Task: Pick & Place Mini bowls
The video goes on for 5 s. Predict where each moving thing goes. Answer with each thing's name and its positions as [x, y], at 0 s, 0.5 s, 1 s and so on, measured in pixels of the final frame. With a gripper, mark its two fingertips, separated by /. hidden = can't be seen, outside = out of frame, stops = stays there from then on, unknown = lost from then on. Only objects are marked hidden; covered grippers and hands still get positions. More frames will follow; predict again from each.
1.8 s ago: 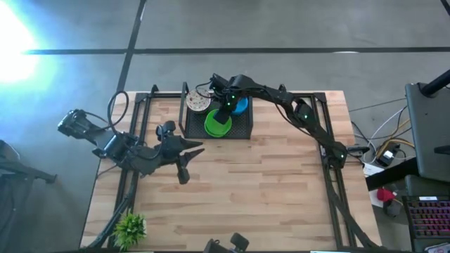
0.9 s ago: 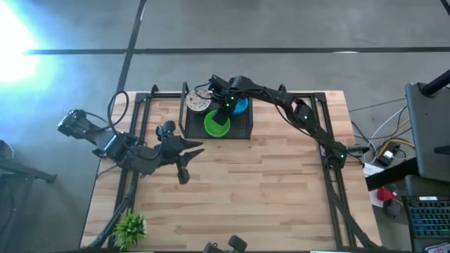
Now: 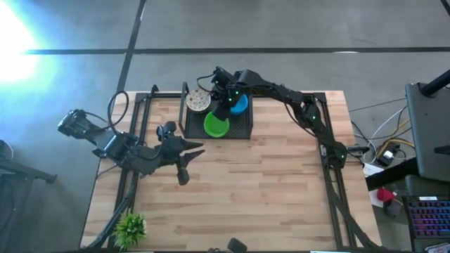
robot's left gripper: [202, 144]/[204, 149] [202, 144]/[204, 149] [202, 144]/[204, 149] [202, 142]/[204, 147] [191, 134]/[191, 135] [179, 131]/[179, 131] [166, 131]/[166, 131] [155, 129]/[155, 129] [145, 125]/[145, 125] [141, 123]/[141, 123] [141, 124]/[141, 124]
robot's right gripper: [221, 112]/[222, 109] [221, 115]/[221, 115] [223, 114]/[223, 114] [221, 107]/[221, 107] [237, 129]/[237, 129] [257, 162]/[257, 162] [270, 156]/[270, 156] [290, 145]/[290, 145] [307, 139]/[307, 139] [321, 127]/[321, 127] [329, 125]/[329, 125]

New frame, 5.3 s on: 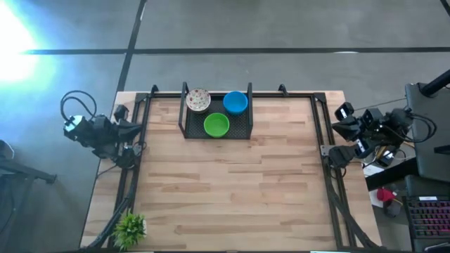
robot's left gripper: [146, 128]/[146, 128] [156, 135]/[156, 135] [167, 144]/[167, 144] [170, 145]/[170, 145] stops
robot's right gripper: [329, 127]/[329, 127] [325, 127]/[325, 127] [313, 136]/[313, 136] [301, 144]/[301, 144] [291, 152]/[291, 152] stops

